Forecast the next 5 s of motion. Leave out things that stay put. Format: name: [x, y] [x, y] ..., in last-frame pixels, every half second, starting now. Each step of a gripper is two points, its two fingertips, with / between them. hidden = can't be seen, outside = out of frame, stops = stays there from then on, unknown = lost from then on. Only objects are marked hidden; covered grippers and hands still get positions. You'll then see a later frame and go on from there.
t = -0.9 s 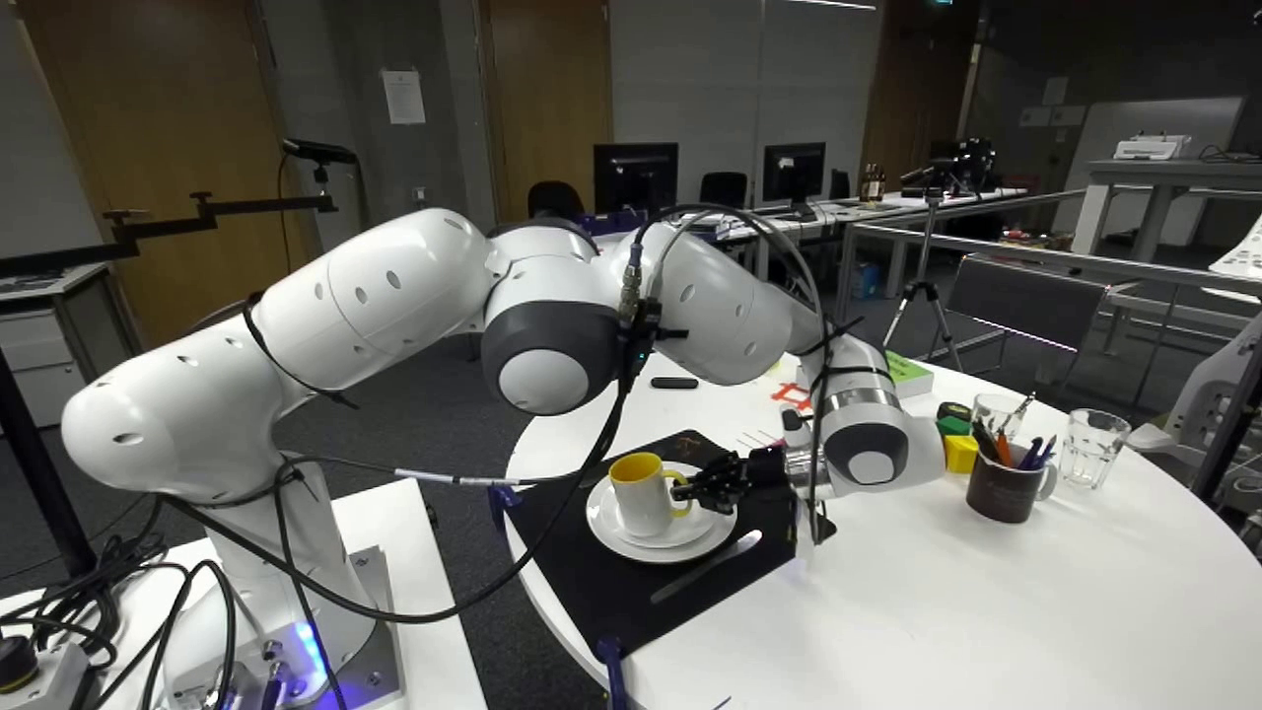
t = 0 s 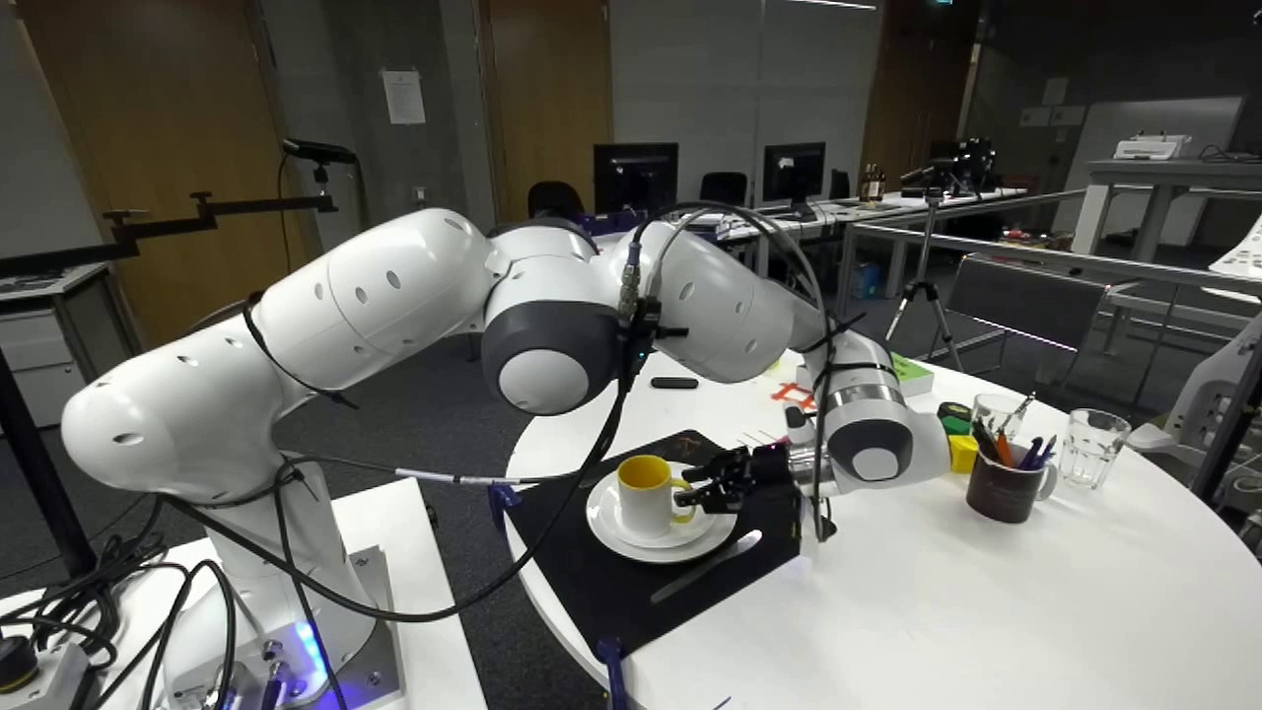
gripper: [682, 481]/[674, 503] [701, 459]/[691, 492] [736, 432]/[723, 466] [743, 432]/[722, 463] [719, 440]/[696, 469] [708, 440]/[687, 470] [708, 449]/[689, 481] [706, 460]/[686, 491] [700, 475]/[675, 502] [685, 481]/[657, 504] [678, 485]/[650, 507]

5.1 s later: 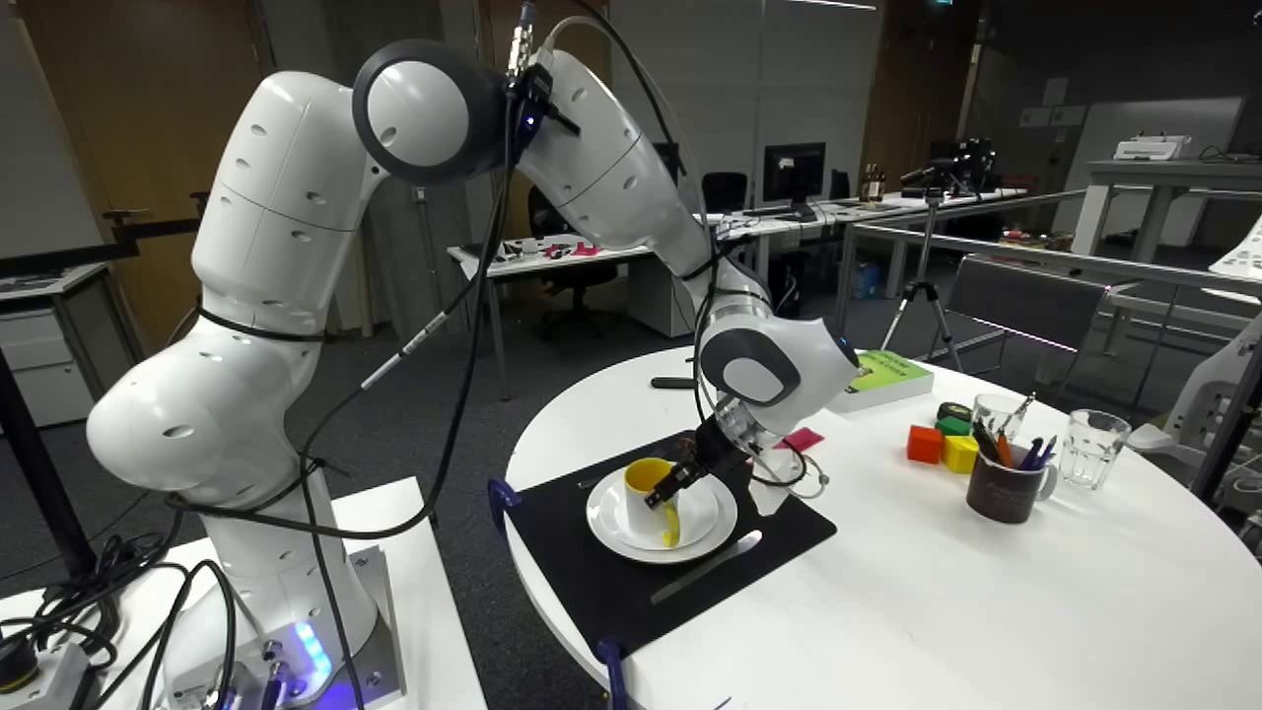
gripper: [678, 484]/[650, 506] [676, 475]/[647, 497] [673, 472]/[646, 495] [673, 471]/[649, 498] [671, 458]/[651, 486] [675, 466]/[657, 494] [689, 474]/[669, 502] [707, 447]/[684, 473] [739, 387]/[698, 404] [736, 359]/[677, 366] [707, 346]/[640, 344]

